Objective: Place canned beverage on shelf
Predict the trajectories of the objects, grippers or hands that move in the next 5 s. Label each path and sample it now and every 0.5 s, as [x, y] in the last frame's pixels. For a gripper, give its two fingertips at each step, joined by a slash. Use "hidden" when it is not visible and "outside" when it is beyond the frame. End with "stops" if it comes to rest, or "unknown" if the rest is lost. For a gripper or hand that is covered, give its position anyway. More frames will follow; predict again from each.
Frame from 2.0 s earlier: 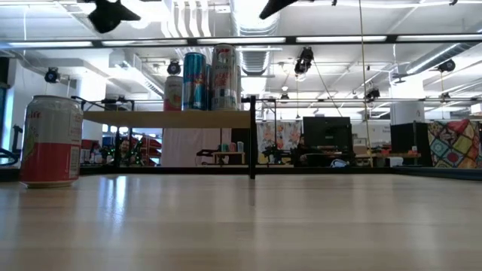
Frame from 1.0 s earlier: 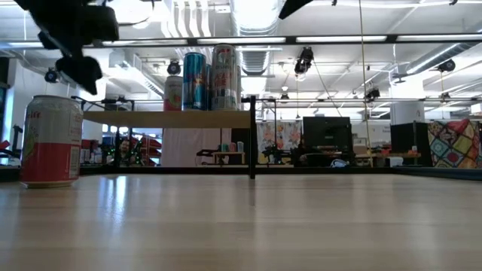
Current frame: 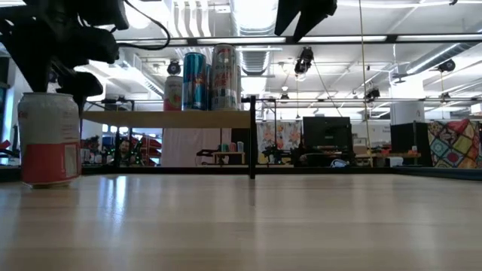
red and white Spindrift can: [50, 140] [72, 142] [72, 142] [72, 142] [74, 142] [83, 142] [105, 118] [132, 79] [155, 82] [169, 89] [168, 89]
robot's left gripper: [71, 120]/[40, 97] [89, 115]/[77, 104] [105, 88]/[83, 72] [95, 114]/[54, 100] [92, 131]/[55, 122] [94, 139]/[63, 131] [100, 131]/[82, 125] [131, 68]/[122, 58] [155, 81]/[154, 75] [172, 86]/[172, 80] [169, 84]/[170, 79]
robot's right gripper: [278, 36]/[293, 42] [281, 30]/[296, 37] [282, 31]/[297, 38] [287, 39]/[303, 46] [287, 38]/[303, 45] [292, 25]/[309, 35] [293, 24]/[310, 35] [296, 24]/[313, 34] [310, 21]/[326, 32] [321, 18]/[339, 28] [332, 28]/[350, 37]

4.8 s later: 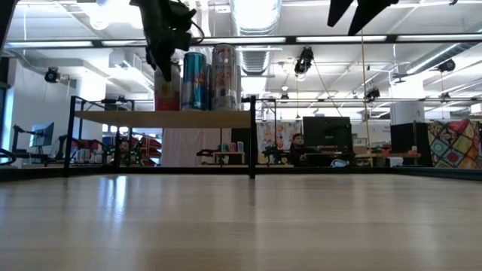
robot's left gripper: [167, 85]/[168, 80] [168, 85]/[170, 78] [167, 84]/[169, 76] [153, 63]/[155, 56] [150, 46]/[155, 31] [162, 34]/[163, 12] [167, 47]/[167, 30] [138, 10]/outside [106, 26]/[102, 16] [101, 32]/[96, 21] [84, 40]/[76, 27]
robot's right gripper: [330, 28]/[349, 37] [333, 24]/[352, 34] [333, 24]/[352, 34] [332, 23]/[350, 34] [301, 14]/[322, 34] outside/[287, 14] outside/[256, 6] [182, 12]/[213, 61] outside/[208, 26] outside/[186, 36] [122, 21]/[168, 56]

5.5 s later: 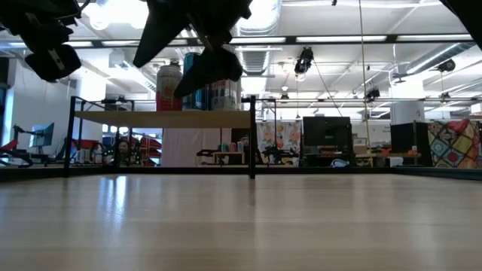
red and white Spindrift can: hidden hidden hidden hidden hidden hidden hidden hidden hidden [2, 47] [105, 51]
robot's left gripper: [66, 31]/[59, 18] [56, 27]/[50, 12] [97, 29]/[89, 7] [73, 34]/[54, 7] outside outside outside outside outside outside [105, 40]/[85, 29]
robot's right gripper: [139, 68]/[175, 96] [205, 66]/[215, 98] [211, 49]/[223, 95] [214, 54]/[230, 103] [207, 46]/[223, 94] [207, 50]/[223, 96] [208, 53]/[224, 98] [213, 66]/[230, 107] [213, 68]/[231, 108] [226, 53]/[241, 97] [241, 38]/[257, 85]

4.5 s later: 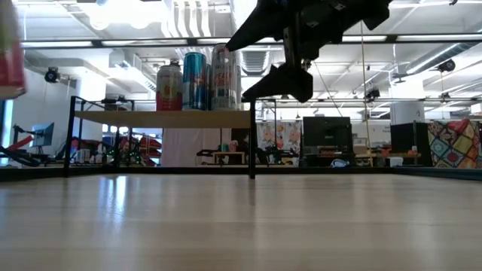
red and white Spindrift can: [2, 47] [105, 51] [125, 62] [145, 73] [159, 81] stops
robot's left gripper: outside [105, 40]/[85, 29] [152, 55]/[141, 49] [154, 59]/[143, 54] [157, 72]/[147, 67] [159, 70]/[150, 66] [158, 70]/[149, 65] [161, 75]/[151, 69] [162, 71]/[154, 66] [162, 60]/[158, 56] [155, 33]/[159, 21]
robot's right gripper: [226, 53]/[241, 97] [241, 38]/[257, 85] [255, 46]/[277, 91] [259, 52]/[281, 93] [268, 59]/[288, 98] [273, 60]/[291, 98] [273, 60]/[291, 97] [276, 63]/[294, 100] [280, 57]/[297, 95] [281, 56]/[298, 95] [267, 11]/[288, 47]

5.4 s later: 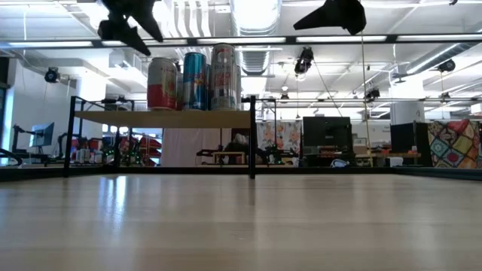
robot's left gripper: [150, 53]/[161, 42] [152, 60]/[167, 49] [152, 70]/[168, 62] [158, 81]/[173, 75] [158, 78]/[167, 74] [160, 80]/[165, 73] [163, 84]/[166, 77] [163, 86]/[166, 80] [156, 92]/[161, 86] [153, 73]/[161, 66] [135, 42]/[144, 30]
robot's right gripper: outside/[292, 27] [270, 2]/[290, 38] [268, 7]/[289, 42] [268, 11]/[289, 44] [270, 19]/[292, 50] [269, 20]/[291, 51] [268, 18]/[290, 50] [268, 18]/[290, 51] [268, 18]/[290, 51] [267, 17]/[289, 50] outside/[287, 15]

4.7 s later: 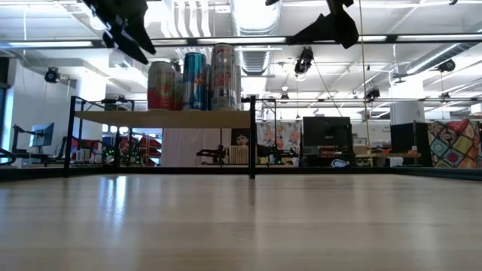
robot's left gripper: [147, 63]/[154, 55] [136, 30]/[143, 9] outside outside [127, 15]/[127, 14] [136, 34]/[136, 34] [121, 40]/[121, 40] [124, 64]/[124, 64] [119, 69]/[119, 69] [117, 73]/[117, 73] [118, 64]/[118, 64]
robot's right gripper: [265, 8]/[286, 43] outside/[289, 10] outside outside outside [355, 27]/[355, 27] [382, 33]/[382, 33] [380, 50]/[380, 50] [379, 66]/[379, 66] [379, 78]/[379, 78] [379, 78]/[379, 78]

